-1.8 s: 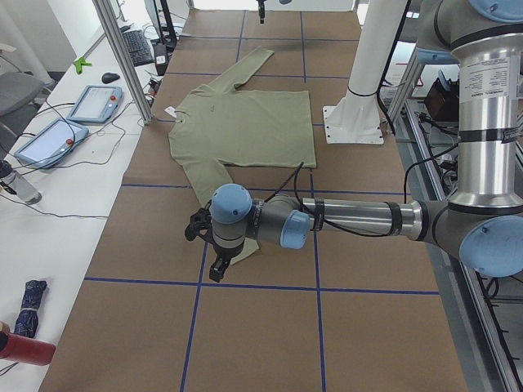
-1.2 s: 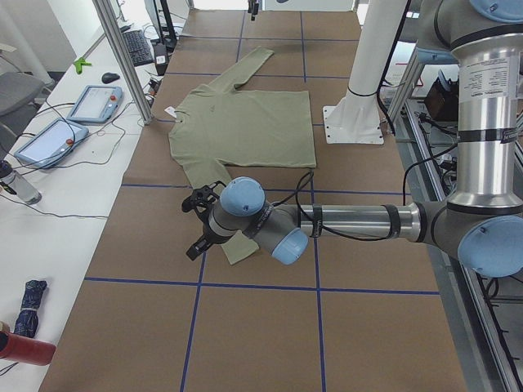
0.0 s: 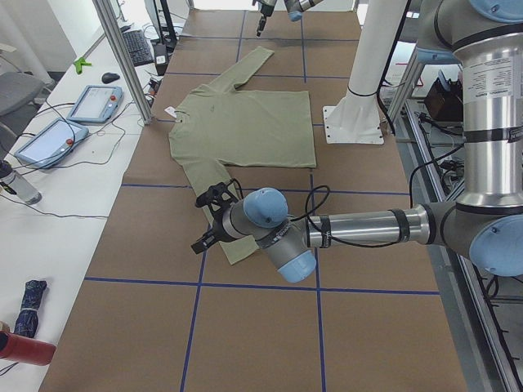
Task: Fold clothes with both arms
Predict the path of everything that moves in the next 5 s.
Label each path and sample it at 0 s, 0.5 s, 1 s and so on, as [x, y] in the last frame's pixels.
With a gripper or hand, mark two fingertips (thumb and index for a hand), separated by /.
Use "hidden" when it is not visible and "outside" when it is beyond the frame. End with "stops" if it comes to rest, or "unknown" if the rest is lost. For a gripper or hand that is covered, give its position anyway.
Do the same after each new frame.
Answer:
robot's left gripper: [197, 245]/[220, 228] [199, 245]/[223, 228] [199, 245]/[223, 228] [199, 245]/[223, 228] [200, 247]/[223, 230] [200, 248]/[223, 231] [200, 249]/[223, 231] [200, 251]/[223, 233] [202, 259]/[224, 240] [205, 269]/[227, 250] [207, 276]/[229, 256]
robot's right gripper: [258, 38]/[258, 34] [258, 46]/[257, 42] [258, 51]/[258, 47] [259, 52]/[259, 49] [259, 52]/[258, 51] [258, 51]/[258, 51] [250, 48]/[250, 48] [229, 58]/[229, 57] [210, 78]/[210, 78] [210, 110]/[210, 110] [216, 123]/[216, 123]

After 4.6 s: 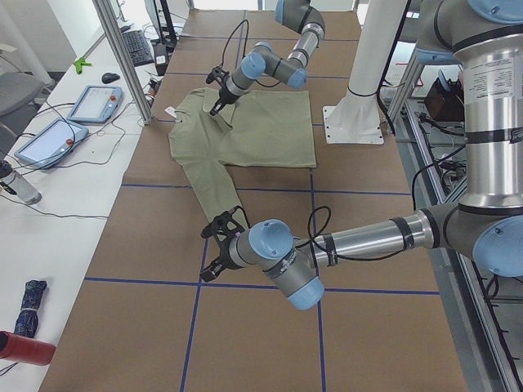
robot's left gripper: [205, 271]/[227, 251] [207, 277]/[229, 257] [207, 277]/[228, 257] [202, 269]/[224, 249] [210, 259]/[229, 240] [225, 260]/[243, 245] [231, 258]/[250, 243] [240, 258]/[258, 244] [243, 256]/[260, 244] [246, 255]/[262, 244] [250, 251]/[254, 248]
robot's right gripper: [211, 113]/[211, 113] [216, 123]/[216, 123] [215, 126]/[220, 120] [208, 112]/[217, 100] [214, 73]/[217, 62] [232, 40]/[230, 31] [240, 32]/[238, 23] stops

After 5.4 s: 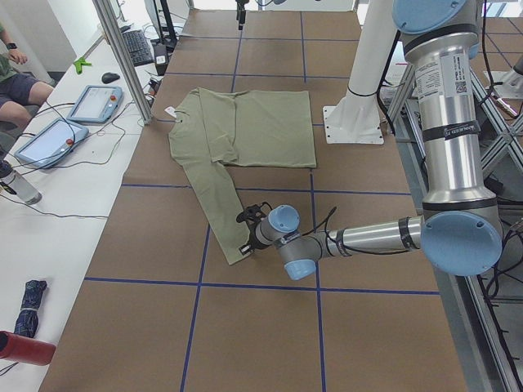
olive green long-sleeve shirt: [235, 142] [235, 139] [236, 135] [238, 132] [240, 128] stops
hand on the left: outside outside outside outside [34, 113]/[38, 117] [44, 103]/[48, 107] [61, 86]/[65, 90] [79, 68]/[83, 73] [83, 60]/[87, 64] [78, 51]/[82, 55] [37, 35]/[43, 39]
hand on the right: [18, 60]/[25, 61] [22, 62]/[29, 62] [26, 64]/[33, 63] [43, 64]/[48, 64] [59, 64]/[64, 65] [64, 65]/[67, 67] [62, 66]/[61, 70] [59, 67]/[55, 72] [67, 58]/[63, 63] [73, 51]/[70, 57] [59, 64]/[58, 72]
robot's left gripper: [247, 248]/[247, 248] [236, 215]/[236, 215] [209, 162]/[210, 161] [202, 98]/[202, 98] [216, 73]/[217, 73] [230, 73]/[230, 72] [225, 83]/[230, 72] [218, 99]/[228, 86] [207, 127]/[224, 115] [210, 157]/[227, 144] [214, 164]/[229, 148]
robot's right gripper: [241, 32]/[239, 23] [241, 32]/[239, 23] [242, 31]/[240, 22] [240, 21]/[236, 12] [239, 14]/[235, 6] [240, 14]/[236, 6] [238, 15]/[234, 8] [233, 33]/[230, 25] [231, 69]/[231, 58] [231, 96]/[232, 84] [233, 107]/[234, 97]

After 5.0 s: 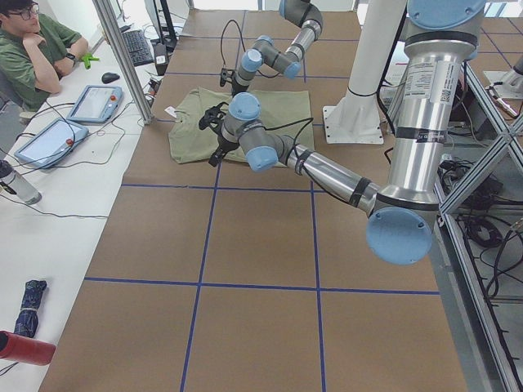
hand on the left: [38, 35]/[44, 39] [26, 35]/[26, 35] [15, 34]/[10, 31] [16, 35]/[11, 32] [15, 36]/[11, 32] [14, 36]/[10, 32] [13, 37]/[9, 32] [10, 36]/[6, 31] stops
robot's left gripper: [214, 164]/[229, 148] [215, 164]/[229, 147] [215, 164]/[229, 147] [215, 164]/[229, 147] [215, 163]/[229, 147] [214, 162]/[229, 146] [214, 162]/[229, 145] [214, 161]/[229, 145] [214, 159]/[228, 142] [219, 146]/[230, 128] [237, 141]/[243, 121]
robot's right gripper: [233, 107]/[233, 96] [237, 112]/[237, 103] [235, 113]/[235, 105] [235, 113]/[235, 107] [236, 110]/[236, 110] [227, 101]/[227, 100] [221, 89]/[221, 89] [220, 89]/[219, 87] [223, 100]/[221, 91] [231, 93]/[230, 84] [252, 77]/[256, 70]

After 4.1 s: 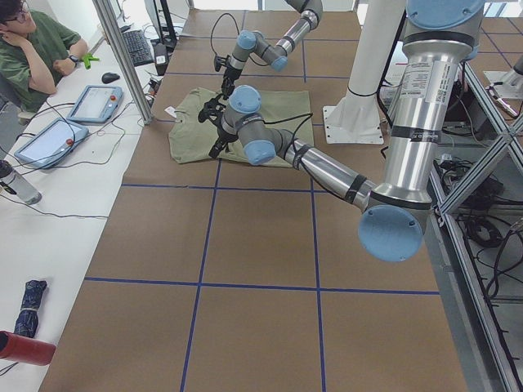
hand on the left: [7, 35]/[2, 30] [8, 36]/[3, 31] [9, 37]/[3, 33] [17, 36]/[12, 33] [46, 31]/[46, 30] [76, 26]/[79, 27] [97, 23]/[103, 26] [81, 27]/[88, 30] [66, 31]/[73, 34] [57, 33]/[64, 37] [56, 32]/[63, 37]
robot's left gripper: [214, 156]/[228, 139] [223, 144]/[233, 125] [245, 141]/[249, 121] [274, 154]/[273, 135] [295, 160]/[292, 145] [306, 166]/[303, 151] [310, 168]/[307, 153] [311, 168]/[308, 154] [312, 169]/[309, 154] [314, 168]/[311, 153] [314, 164]/[312, 156]
robot's right gripper: [225, 101]/[223, 90] [235, 88]/[235, 78] [259, 78]/[264, 72] [282, 84]/[288, 83] [288, 84]/[295, 84] stops

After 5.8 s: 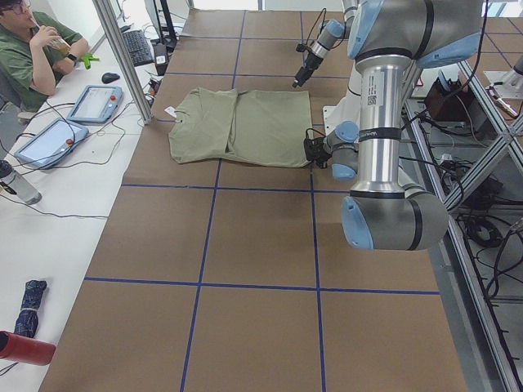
olive green long-sleeve shirt: [242, 127] [242, 127] [242, 127] [242, 127] [242, 127] [242, 127] [242, 123] [251, 118] [252, 118] [244, 121] [238, 123]
hand on the left: [54, 32]/[61, 38] [63, 33]/[70, 38] [72, 33]/[80, 38] [81, 34]/[89, 38] [49, 32]/[51, 31] [16, 29]/[12, 24] [9, 27]/[4, 20] stops
hand on the right: [56, 65]/[59, 71] [64, 57]/[68, 61] [71, 49]/[77, 51] [78, 42]/[85, 40] [69, 52]/[74, 54] [59, 62]/[61, 68] [56, 65]/[58, 72] stops
robot's left gripper: [313, 161]/[313, 160] [313, 159]/[313, 159] [313, 160]/[313, 160] [313, 161]/[313, 160] [313, 161]/[313, 161] [313, 161]/[313, 160] [314, 146]/[314, 145] [324, 105]/[324, 104] [312, 97]/[312, 96] [267, 107]/[267, 107] [227, 118]/[227, 117]
robot's right gripper: [293, 88]/[299, 87] [299, 92]/[304, 91] [301, 93]/[305, 91] [302, 94]/[307, 91] [303, 94]/[306, 92] [304, 94]/[304, 94] [305, 86]/[305, 86] [313, 56]/[314, 56] [304, 49]/[305, 49] [270, 57]/[270, 57] [242, 66]/[242, 66]

